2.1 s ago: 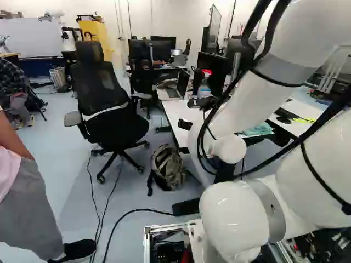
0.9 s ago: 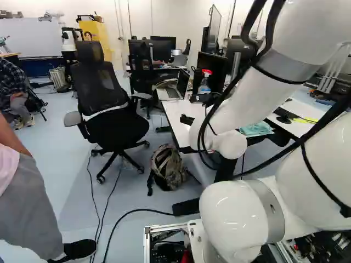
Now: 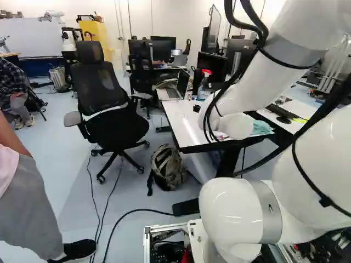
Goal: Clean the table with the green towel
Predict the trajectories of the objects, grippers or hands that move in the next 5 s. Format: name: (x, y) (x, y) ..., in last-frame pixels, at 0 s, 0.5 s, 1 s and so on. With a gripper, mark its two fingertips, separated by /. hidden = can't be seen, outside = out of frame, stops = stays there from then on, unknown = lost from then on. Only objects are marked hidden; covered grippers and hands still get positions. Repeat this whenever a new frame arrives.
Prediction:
robot's right gripper: (197, 107)/(221, 108) (205, 104)/(230, 107) (214, 103)/(239, 106) (222, 101)/(247, 105) (230, 100)/(256, 105) (237, 102)/(264, 107) (241, 104)/(267, 109) (240, 108)/(265, 113) (239, 110)/(263, 116) (237, 114)/(261, 120) (236, 117)/(260, 123)

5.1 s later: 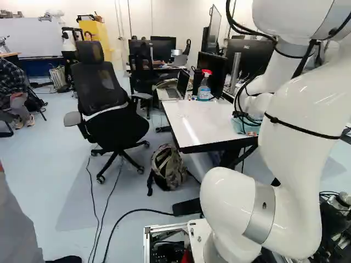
green towel: (252, 125) (252, 125) (251, 125) (249, 123) (245, 120) (241, 116) (234, 109) (227, 102) (221, 98) (215, 98) (211, 101)
robot's right gripper: (236, 117)/(260, 123) (236, 119)/(259, 125) (241, 121)/(253, 124) (245, 121)/(249, 122) (244, 116)/(248, 116) (236, 108)/(240, 108) (228, 99)/(232, 100) (222, 91)/(226, 92) (216, 88)/(219, 89) (211, 88)/(214, 89) (207, 92)/(210, 93)

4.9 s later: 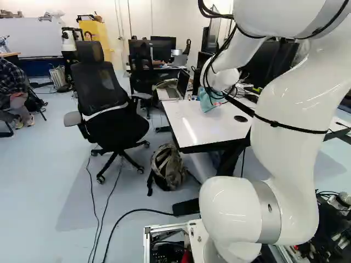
green towel: (211, 100) (210, 105) (207, 106) (207, 107) (207, 109) (207, 110) (207, 110) (205, 109) (205, 107) (209, 108) (210, 111)
robot's right gripper: (208, 91)/(211, 92) (206, 97)/(209, 97) (203, 100)/(206, 100) (203, 101)/(206, 101) (203, 104)/(206, 104) (203, 107)/(206, 107) (203, 108)/(206, 108) (200, 106)/(203, 106) (201, 104)/(204, 104) (207, 105)/(210, 105) (207, 108)/(210, 108)

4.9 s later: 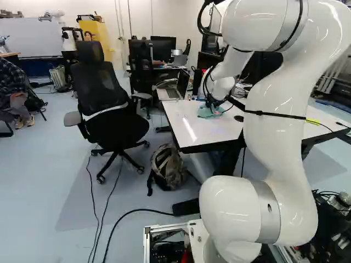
green towel: (211, 111) (207, 112) (203, 111) (203, 109) (207, 108) (211, 110) (212, 112) (211, 114) (211, 119) (209, 121) (208, 116)
robot's right gripper: (207, 108)/(211, 108) (203, 109)/(206, 109) (199, 107)/(202, 108) (198, 105)/(201, 105) (204, 105)/(207, 105) (209, 107)/(212, 108) (207, 109)/(210, 109) (208, 107)/(211, 107) (208, 111)/(211, 111) (206, 116)/(210, 116) (204, 106)/(207, 106)

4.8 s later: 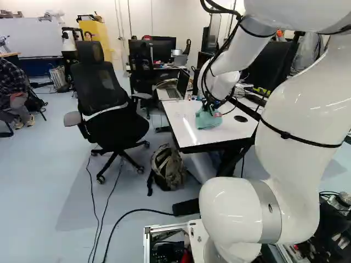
green towel: (208, 118) (206, 114) (204, 109) (202, 105) (202, 106) (202, 106) (202, 107) (202, 107) (203, 107) (207, 107) (210, 109)
robot's right gripper: (204, 111)/(208, 111) (202, 104)/(205, 104) (200, 102)/(203, 103) (199, 100)/(202, 101) (199, 103)/(202, 103) (199, 104)/(202, 104) (198, 106)/(201, 107) (198, 106)/(201, 107) (199, 104)/(202, 105) (205, 105)/(208, 105) (208, 108)/(211, 108)

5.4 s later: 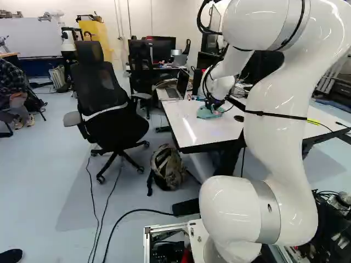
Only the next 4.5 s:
green towel: (211, 111) (205, 112) (199, 111) (196, 109) (199, 107) (202, 108) (206, 109) (205, 110) (206, 112) (208, 117)
robot's right gripper: (207, 110)/(210, 110) (201, 110)/(204, 111) (194, 109)/(197, 109) (192, 106)/(195, 106) (196, 105)/(199, 105) (202, 105)/(205, 105) (203, 108)/(206, 108) (202, 107)/(205, 107) (203, 107)/(206, 107) (204, 110)/(207, 110)

